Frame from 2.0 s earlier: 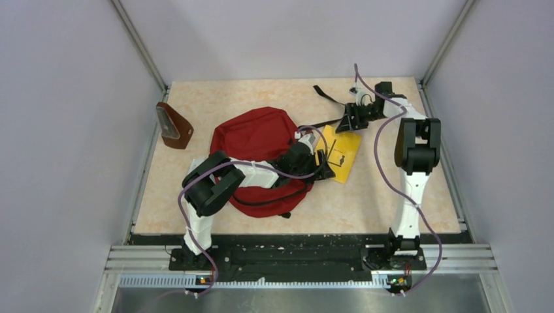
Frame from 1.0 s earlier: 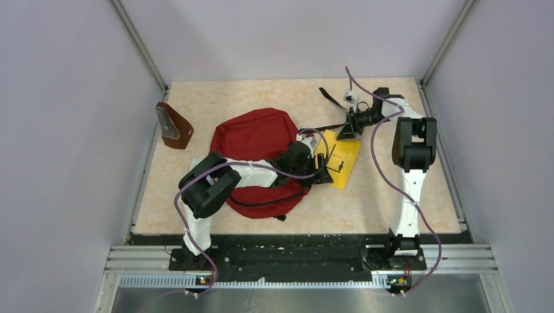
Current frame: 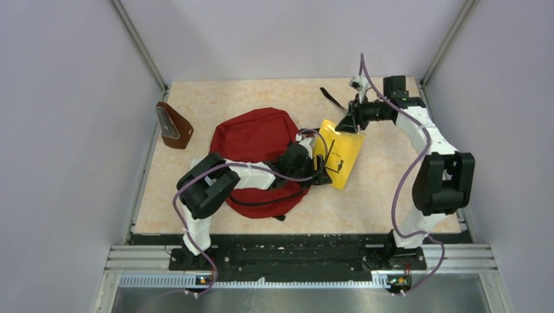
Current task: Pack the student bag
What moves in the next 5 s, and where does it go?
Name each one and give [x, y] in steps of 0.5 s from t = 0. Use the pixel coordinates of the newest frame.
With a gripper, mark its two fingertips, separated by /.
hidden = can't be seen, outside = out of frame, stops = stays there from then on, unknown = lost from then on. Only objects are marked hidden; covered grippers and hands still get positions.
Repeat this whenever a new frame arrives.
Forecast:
red backpack: [261, 163] [253, 162] [247, 162] stops
yellow book: [339, 155] [326, 164] [315, 172] [311, 174] [332, 199] [334, 202] [327, 202] [320, 204] [313, 219] [313, 228] [310, 225]
robot's left gripper: [316, 180]/[330, 180] [302, 181]/[316, 182] [289, 187]/[304, 189] [282, 191]/[297, 192] [280, 191]/[295, 192] [297, 191]/[313, 193] [308, 206]/[324, 209] [298, 208]/[315, 211] [290, 224]/[307, 228] [288, 234]/[306, 237] [287, 237]/[302, 240]
robot's right gripper: [334, 131]/[338, 126] [320, 142]/[323, 137] [305, 162]/[307, 157] [293, 182]/[298, 173] [317, 171]/[331, 157] [339, 178]/[362, 181] [337, 198]/[351, 201] [328, 204]/[339, 206] [318, 224]/[334, 225] [321, 237]/[336, 241] [316, 236]/[324, 238]

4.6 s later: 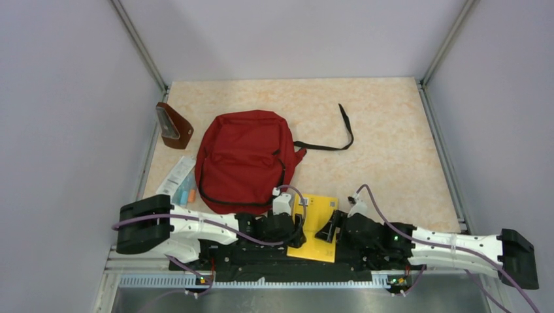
red backpack: [246, 161] [246, 161] [246, 161] [246, 162] [246, 163] [259, 166] [270, 168] stops
yellow book: [313, 227] [309, 225] [313, 206] [320, 182] [327, 158] [339, 155] [352, 154] [360, 153] [361, 153] [345, 166] [325, 183]
robot's left gripper: [288, 235]/[305, 239] [287, 237]/[302, 240] [288, 210]/[308, 216] [254, 173]/[277, 182] [255, 194]/[267, 203] [283, 193]/[283, 193] [318, 154]/[330, 160] [315, 182]/[330, 190] [312, 183]/[313, 184] [306, 154]/[307, 154] [291, 136]/[292, 136]
robot's right gripper: [317, 236]/[330, 240] [318, 235]/[324, 237] [325, 212]/[325, 212] [337, 159]/[338, 159] [340, 161]/[340, 161] [343, 160]/[343, 160] [361, 162]/[362, 162] [368, 162]/[368, 162] [368, 163]/[368, 163] [358, 165]/[358, 165] [340, 191]/[341, 192]

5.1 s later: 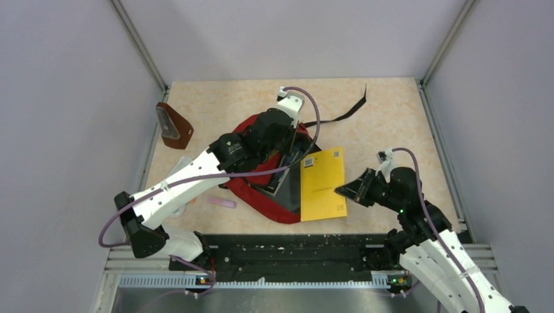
yellow book: [323, 184] [308, 166] [283, 161] hidden hidden hidden hidden hidden hidden hidden hidden
robot's left gripper: [292, 136]/[293, 137] [297, 146]/[298, 147] [303, 148]/[303, 148] [291, 144]/[305, 150] [270, 136]/[294, 145] [224, 141]/[248, 137] [216, 141]/[236, 131] [215, 149]/[231, 137] [211, 159]/[228, 147] [225, 159]/[225, 158] [227, 140]/[227, 140]
robot's right gripper: [337, 189]/[338, 189] [322, 170]/[322, 170] [296, 165]/[296, 165] [292, 160]/[307, 164] [337, 164]/[357, 170] [325, 163]/[346, 160] [256, 185]/[273, 170] [232, 194]/[240, 181] [237, 191]/[241, 185] [250, 194]/[250, 194] [272, 202]/[272, 202]

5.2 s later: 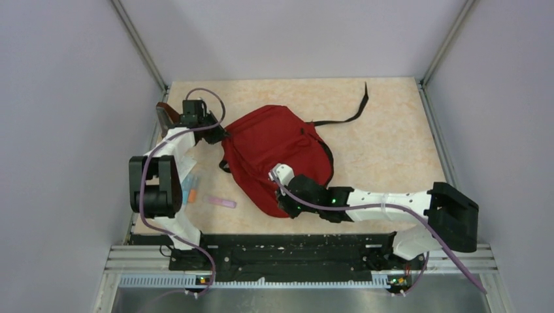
red backpack: [277, 160] [279, 153] [279, 153] [278, 153] [277, 153] [271, 152] stops
robot's left gripper: [228, 134]/[228, 134] [223, 120]/[233, 113] [236, 145]/[251, 139] [255, 194]/[269, 189] [265, 190]/[266, 190] [240, 174]/[240, 174] [226, 170]/[229, 169] [259, 157]/[271, 162] [295, 172]/[306, 183] [297, 176]/[308, 188] [306, 185]/[306, 185]
robot's right gripper: [280, 206]/[280, 206] [286, 202]/[286, 202] [283, 201]/[283, 201] [281, 200]/[281, 200] [282, 200]/[282, 200] [296, 184]/[296, 184] [312, 168]/[312, 168] [313, 172]/[313, 172] [315, 174]/[315, 174] [315, 174]/[315, 174] [319, 170]/[319, 170]

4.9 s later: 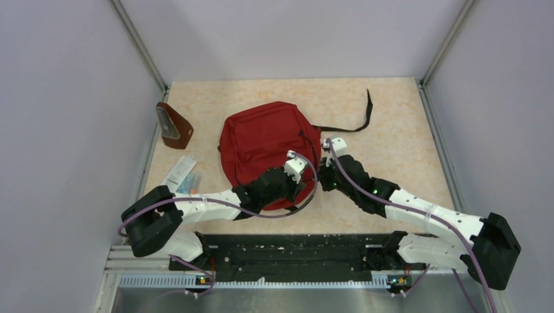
red backpack: [269, 155] [272, 156] [273, 160] [275, 163] [276, 165] [277, 165] [278, 165] [276, 165] [275, 165] [281, 164] [294, 161]
robot's left gripper: [305, 184]/[305, 184] [305, 189]/[305, 189] [305, 198]/[305, 198] [309, 185]/[324, 198] [256, 158]/[277, 158] [236, 166]/[255, 163] [245, 166]/[247, 166] [248, 166]/[248, 166] [249, 167]/[249, 167] [247, 170]/[247, 170] [268, 175]/[268, 175]
robot's right gripper: [318, 173]/[318, 173] [326, 153]/[326, 153] [318, 140]/[318, 140] [312, 131]/[333, 127] [301, 147]/[316, 145] [298, 143]/[306, 142] [302, 140]/[303, 140] [298, 140]/[298, 140] [251, 150]/[251, 150] [247, 155]/[247, 155] [266, 140]/[266, 140]

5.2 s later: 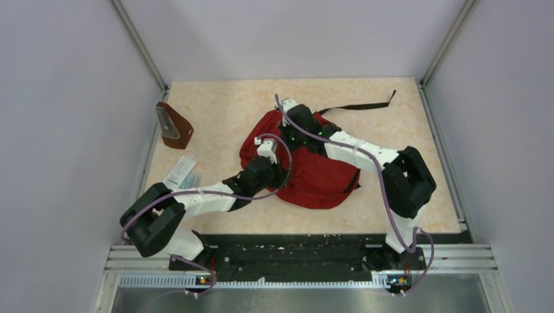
robot's left gripper: [290, 174]/[291, 174] [266, 162]/[281, 162] [267, 169]/[272, 169] [271, 171]/[273, 171] [259, 165]/[270, 165] [237, 150]/[256, 148] [249, 159]/[251, 159] [245, 177]/[245, 177] [230, 176]/[244, 173] [248, 169]/[262, 167] [262, 167]/[277, 167]
robot's right gripper: [282, 144]/[282, 144] [291, 150]/[291, 150] [287, 159]/[287, 159] [278, 174]/[278, 174] [273, 185]/[283, 179] [327, 154]/[350, 151] [358, 159]/[371, 161] [349, 147]/[349, 147] [342, 130]/[361, 130] [295, 148]/[311, 144] [292, 158]/[301, 156]

